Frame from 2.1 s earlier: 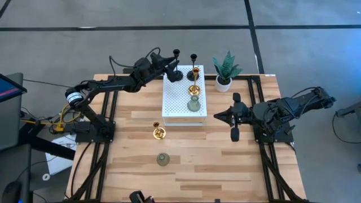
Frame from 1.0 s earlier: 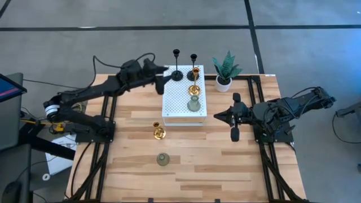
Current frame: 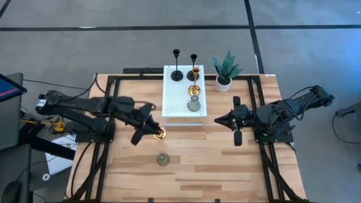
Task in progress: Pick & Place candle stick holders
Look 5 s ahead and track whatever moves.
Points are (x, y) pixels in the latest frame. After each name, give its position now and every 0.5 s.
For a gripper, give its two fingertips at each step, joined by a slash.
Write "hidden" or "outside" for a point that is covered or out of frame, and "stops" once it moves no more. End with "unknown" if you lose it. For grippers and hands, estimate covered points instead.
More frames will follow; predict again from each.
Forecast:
robot's left gripper: (158, 130)/(157, 133) (147, 140)/(147, 140) (144, 130)/(144, 130) (146, 131)/(146, 131) (148, 127)/(148, 128) (149, 124)/(151, 130) (153, 126)/(154, 134) (155, 128)/(156, 135) (159, 124)/(161, 131) (160, 126)/(161, 131) (162, 126)/(162, 130)
robot's right gripper: (215, 121)/(215, 121) (215, 121)/(215, 121) (214, 119)/(214, 119) (213, 111)/(213, 111) (212, 108)/(212, 108) stops

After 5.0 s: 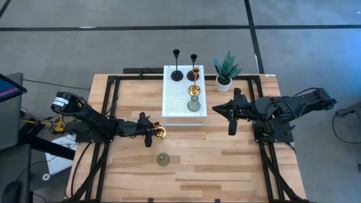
gold candlestick holder: (159, 131) (160, 133) (153, 132) (155, 122) (159, 111) (168, 98) (176, 84) (176, 81) (177, 83) stops
robot's left gripper: (162, 126)/(162, 130) (162, 130)/(162, 130) (156, 129)/(156, 129) (155, 121)/(155, 122) (159, 104)/(159, 105) (174, 85)/(174, 86) (177, 80)/(177, 80) (177, 77)/(177, 77) (179, 79)/(179, 79) (180, 80)/(181, 81) (178, 77)/(179, 79)

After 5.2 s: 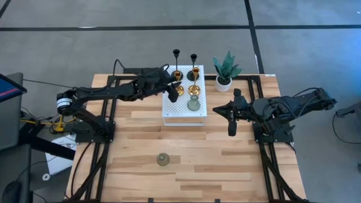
robot's left gripper: (178, 77)/(180, 81) (176, 80)/(180, 86) (163, 91)/(166, 98) (151, 120)/(151, 120) (147, 135)/(147, 135) (147, 145)/(147, 145) (145, 148)/(145, 148) (145, 148)/(145, 148) (146, 149)/(146, 150) (151, 147)/(148, 153) (158, 145)/(154, 157)

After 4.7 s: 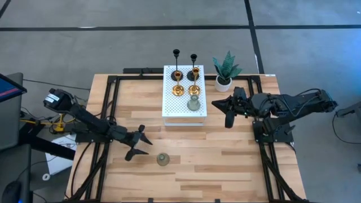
green glass candle holder: (163, 159) (163, 159) (164, 160) (164, 160) (164, 160) (163, 159) (163, 159) (163, 159) (165, 154) (169, 145) (173, 134)
robot's left gripper: (153, 145)/(149, 155) (161, 147)/(157, 158) (165, 154)/(160, 165) (168, 155)/(163, 166) (168, 155)/(163, 166) (168, 155)/(163, 166) (168, 156)/(164, 164) (167, 157)/(165, 162) (169, 152)/(167, 157) (171, 137)/(170, 143) (176, 125)/(176, 132)

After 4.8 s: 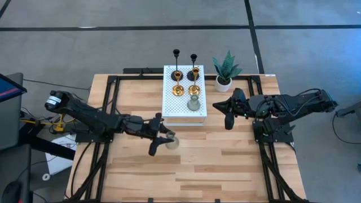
green glass candle holder: (172, 140) (174, 124) (177, 108) (177, 103) (178, 102) (178, 103) stops
robot's left gripper: (173, 135)/(173, 141) (176, 104)/(178, 110) (179, 95)/(181, 100) (178, 93)/(181, 98) (180, 94)/(183, 98) (180, 95)/(182, 99) (179, 93)/(183, 101) (173, 94)/(176, 104) (164, 94)/(167, 103) (156, 106)/(156, 106) (142, 108)/(142, 108)
robot's right gripper: (213, 105)/(213, 105) (213, 105)/(213, 105) (214, 106)/(214, 106) (214, 106)/(214, 106) (214, 106)/(214, 106) (214, 106)/(214, 106) (214, 106)/(214, 106) (216, 105)/(216, 105) (225, 102)/(225, 102) (233, 105)/(233, 105) (242, 102)/(242, 102)

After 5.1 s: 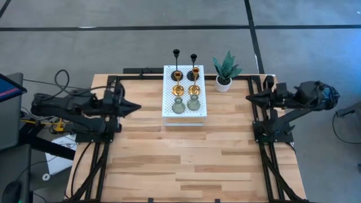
robot's left gripper: (138, 105)/(138, 105) (139, 103)/(139, 103) (140, 98)/(141, 98) (148, 94)/(148, 95) (135, 87)/(135, 87) (127, 90)/(127, 90) (133, 95)/(133, 95) (139, 99)/(139, 99) (142, 102)/(143, 102) (145, 105)/(145, 105) (146, 106)/(146, 106)
robot's right gripper: (245, 99)/(245, 99) (251, 100)/(251, 100) (263, 98)/(263, 98) (265, 101)/(265, 101) (262, 102)/(262, 102) (260, 101)/(260, 101) (254, 104)/(254, 104) (244, 108)/(244, 108) (235, 113)/(235, 113) stops

